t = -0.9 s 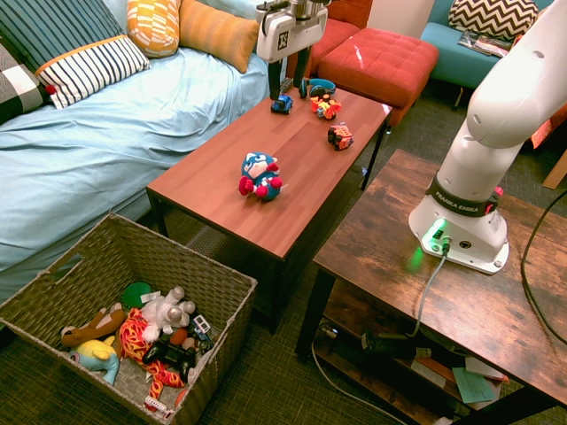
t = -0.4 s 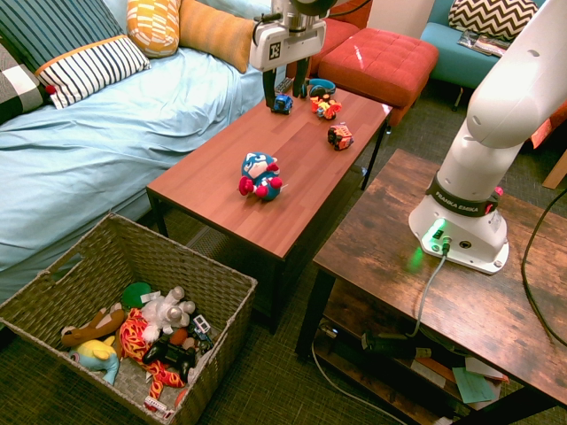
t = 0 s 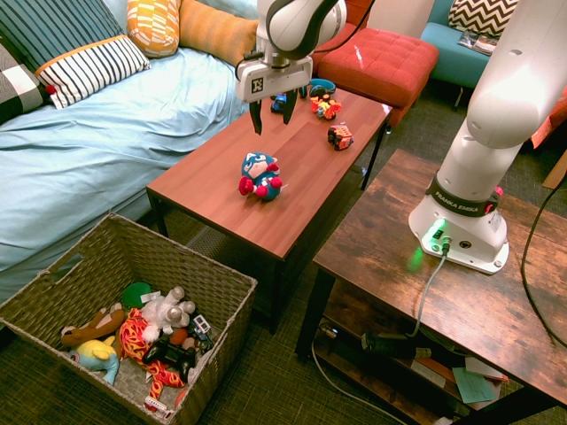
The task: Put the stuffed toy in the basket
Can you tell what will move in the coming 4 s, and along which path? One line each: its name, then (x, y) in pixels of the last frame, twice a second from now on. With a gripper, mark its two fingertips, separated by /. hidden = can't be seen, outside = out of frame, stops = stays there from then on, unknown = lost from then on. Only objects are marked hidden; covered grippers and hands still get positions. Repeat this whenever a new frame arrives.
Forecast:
blue and red Captain America plush toy: (260, 176) (260, 176) (256, 179) (253, 181) (255, 180) (234, 157) (180, 215) (164, 243) (154, 264)
robot gripper: (259, 135)/(286, 124) (254, 154)/(280, 144) (245, 171)/(270, 160) (238, 179)/(262, 168) (241, 178)/(259, 167) (219, 156)/(233, 142) (162, 216)/(176, 199) (146, 243)/(161, 225) (137, 265)/(152, 246)

